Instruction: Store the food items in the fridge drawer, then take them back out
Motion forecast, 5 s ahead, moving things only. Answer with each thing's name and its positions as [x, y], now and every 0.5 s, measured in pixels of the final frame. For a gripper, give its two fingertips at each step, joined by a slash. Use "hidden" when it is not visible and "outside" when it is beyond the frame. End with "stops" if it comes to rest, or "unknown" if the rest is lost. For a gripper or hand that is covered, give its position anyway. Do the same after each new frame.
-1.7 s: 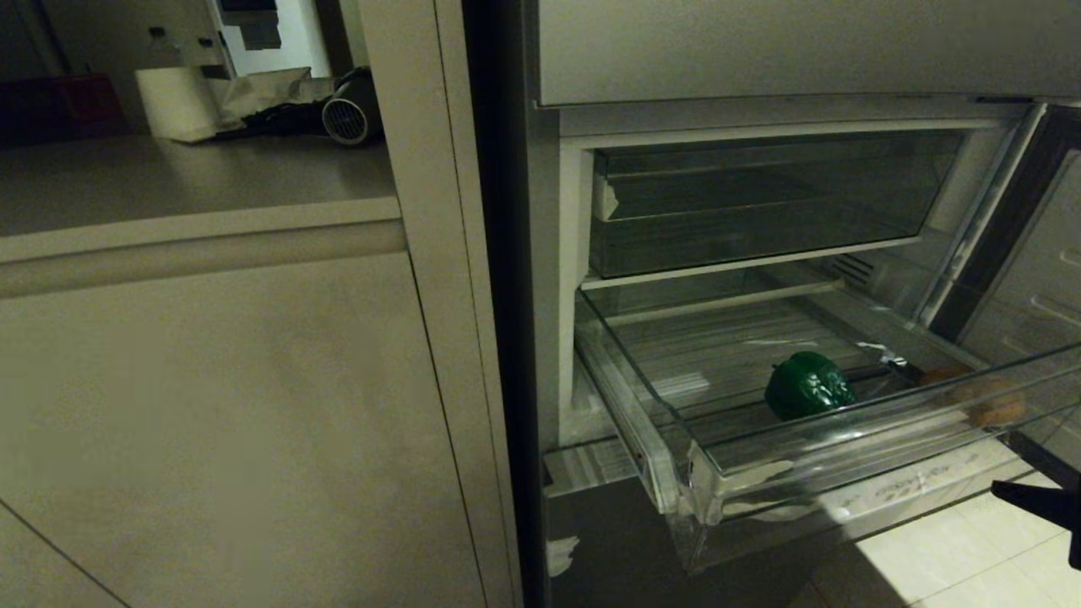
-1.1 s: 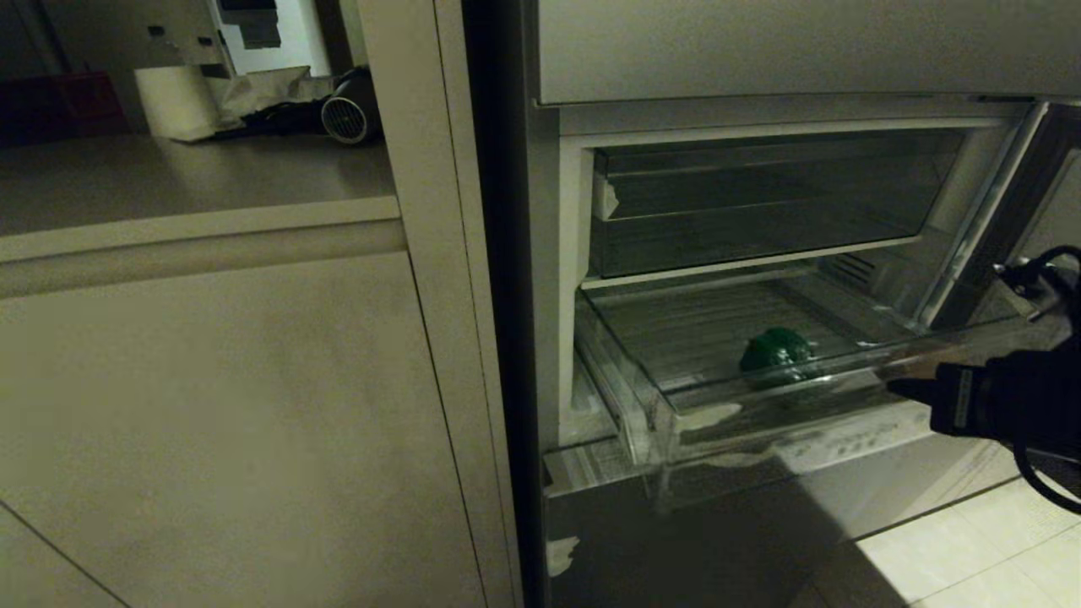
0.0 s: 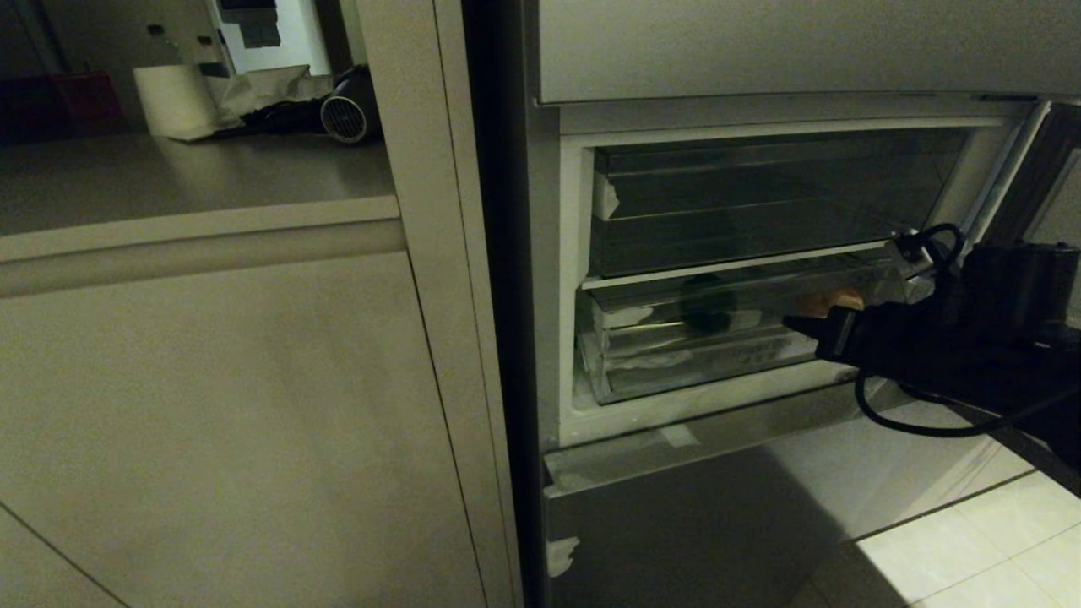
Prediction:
clear plastic fridge drawer: [743, 326] [743, 326] [743, 326] [743, 326] [743, 326] [743, 325] [735, 310] [712, 275] [699, 253] stops
silver fridge door: [1019, 301] [1019, 301] [1019, 301] [1019, 301] [1019, 301] [1018, 300] [1010, 291] [991, 269] [978, 258] stops
green bell pepper: [708, 306] [708, 306] [708, 306] [708, 306] [708, 306] [707, 304] [701, 292] [683, 267] [674, 250] stops
round orange food item: [831, 307] [831, 307] [831, 307] [831, 307] [831, 307] [830, 306] [819, 295] [787, 267] [766, 249] stops
robot's right gripper: [789, 320]/[790, 320] [931, 368]/[932, 368] outside outside outside outside outside outside outside outside outside

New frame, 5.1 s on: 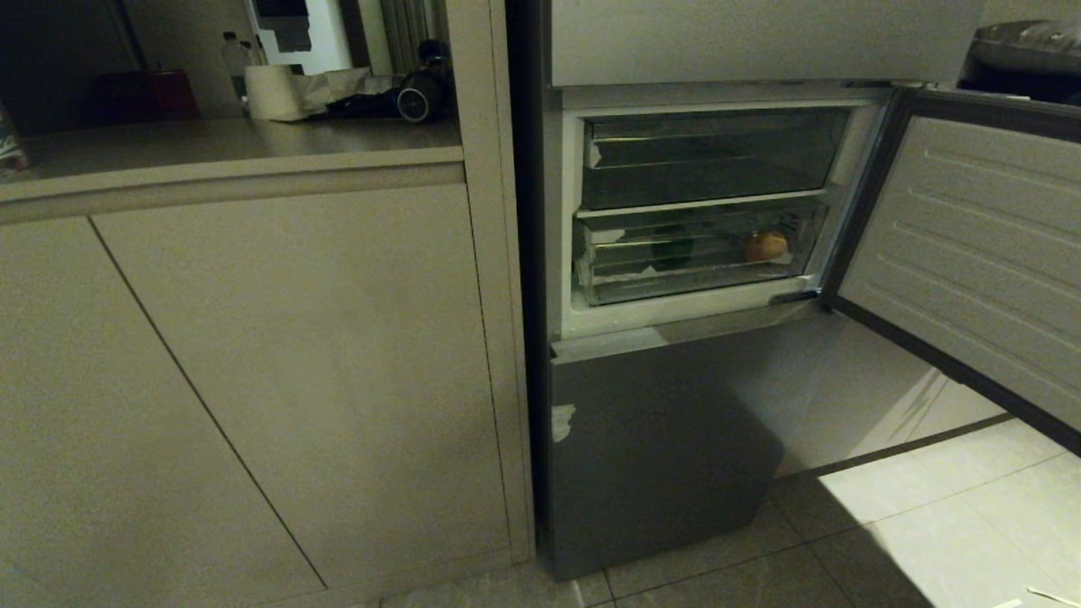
silver fridge door: [976, 257] [976, 257] [976, 257] [976, 257] [976, 257] [976, 257] [976, 263] [974, 282] [972, 301] [964, 320] [937, 314]

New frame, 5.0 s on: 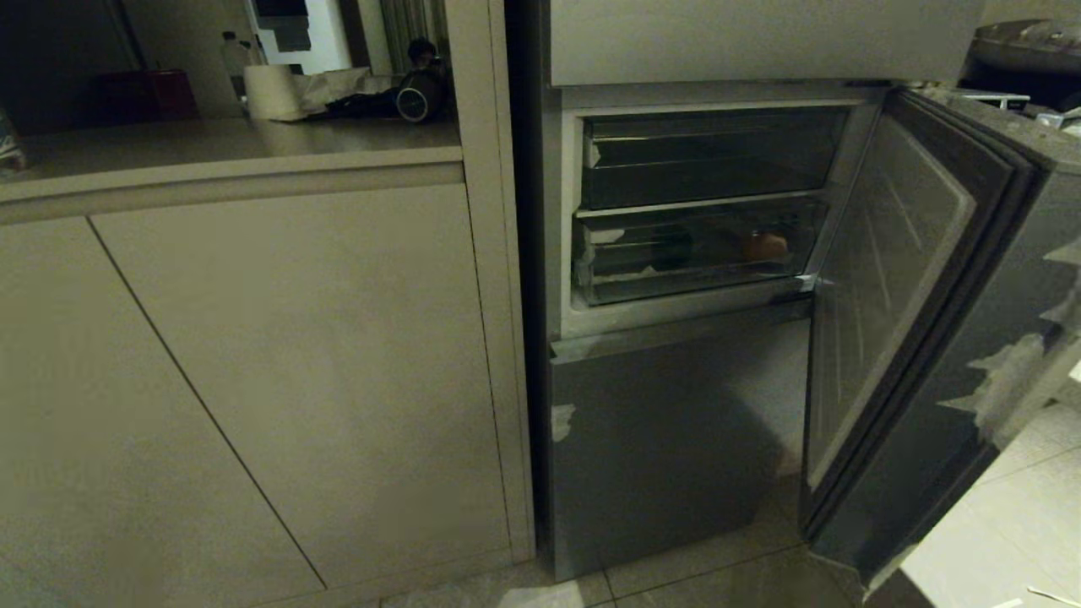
silver fridge door: [937, 314] [892, 305] [785, 252] [740, 224] stops
robot's right gripper: outside [1020, 268]/[1021, 269] [791, 223]/[792, 223] [677, 187]/[678, 187] [744, 207]/[745, 208] [998, 372]/[1000, 372] outside outside outside stops

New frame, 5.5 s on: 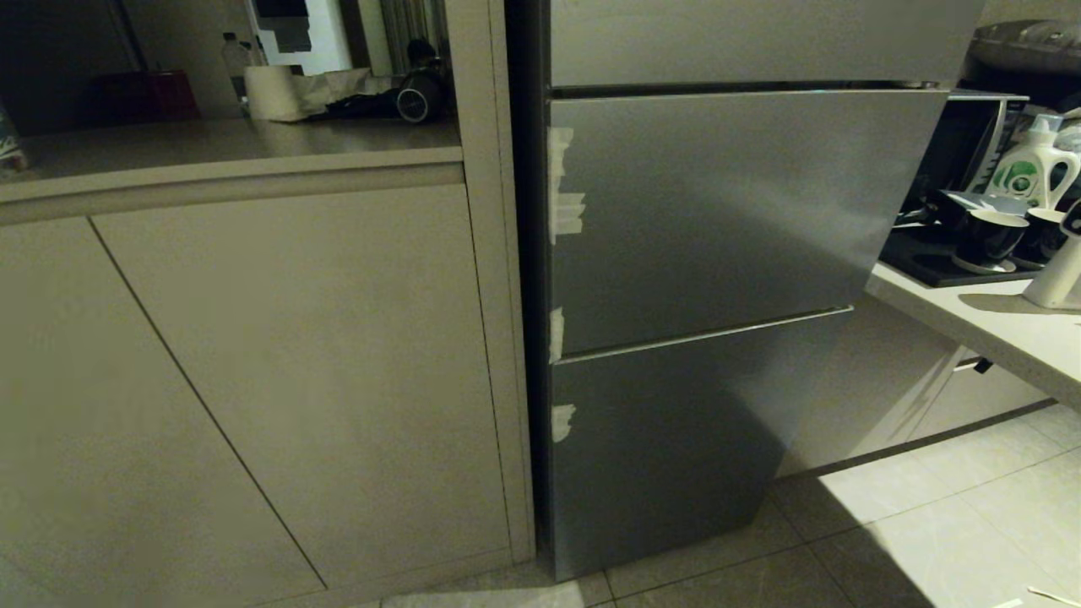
silver fridge door: [733, 220] [743, 231] [763, 250] [750, 257] [633, 254] [504, 261] [478, 262] stops
robot's left gripper: outside outside outside outside outside outside [0, 502]/[5, 502] [140, 341]/[144, 340] [210, 285]/[213, 284] [227, 259]/[230, 258] [244, 254]/[246, 253]

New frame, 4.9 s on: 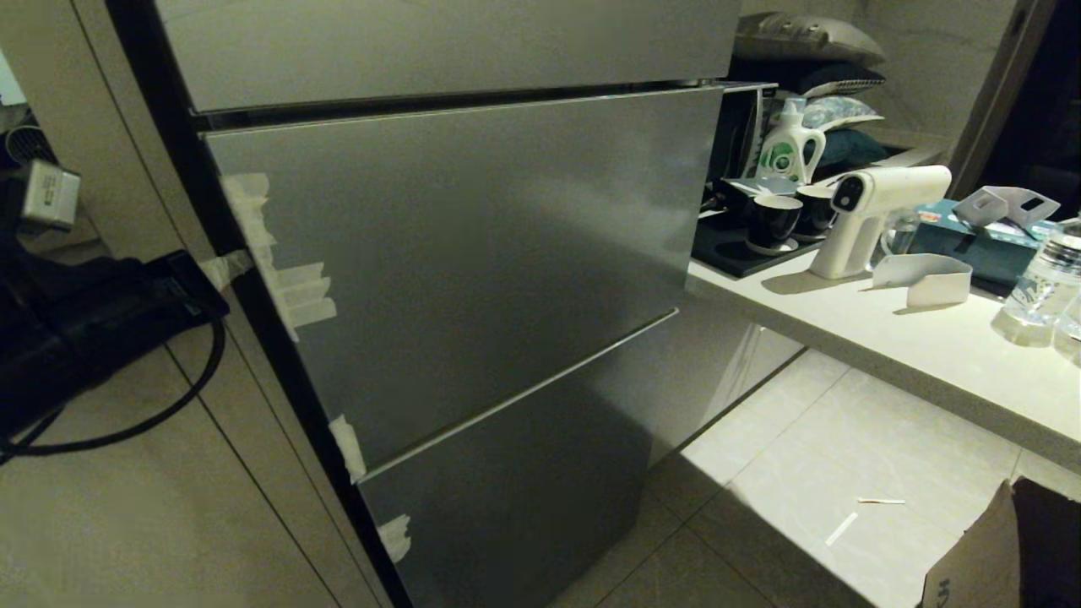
silver fridge door: [478, 262] [478, 262] [478, 262] [479, 262] [486, 268] [495, 279] [505, 290] [515, 299] [638, 339] [861, 339] [892, 297]
robot's left gripper: [243, 254]/[245, 254] [255, 250]/[258, 249] [263, 255]/[266, 254] [283, 268]/[285, 267] [303, 279]/[305, 279] [304, 300]/[306, 300] [312, 342]/[314, 343] [284, 327]/[286, 328] [247, 254]/[250, 254] [183, 282]/[186, 283] outside

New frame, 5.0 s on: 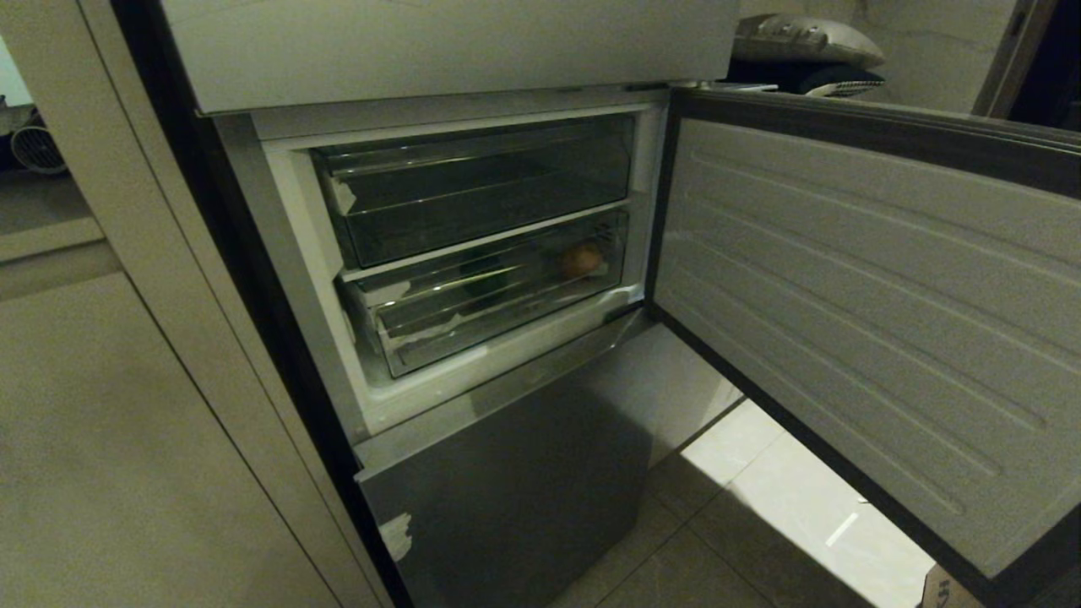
clear plastic fridge drawer: [485, 291] [485, 291] [485, 291] [485, 291] [485, 291] [571, 286] [746, 294] [821, 304] [879, 314] stops
silver fridge door: [892, 297] [889, 272] [888, 270] [888, 270] [888, 270] [932, 270] [1015, 291] [1047, 336] [1070, 385] hidden hidden
green bell pepper: [485, 275] [485, 275] [485, 275] [485, 275] [485, 275] [557, 271] [710, 281] [775, 289] [824, 298] stops
round orange food item: [579, 260] [579, 260] [579, 260] [579, 260] [579, 260] [654, 263] [823, 284] [899, 299] [960, 312] stops
robot's right gripper: outside outside outside outside outside outside outside outside outside [996, 438]/[998, 437] [821, 370]/[863, 363]

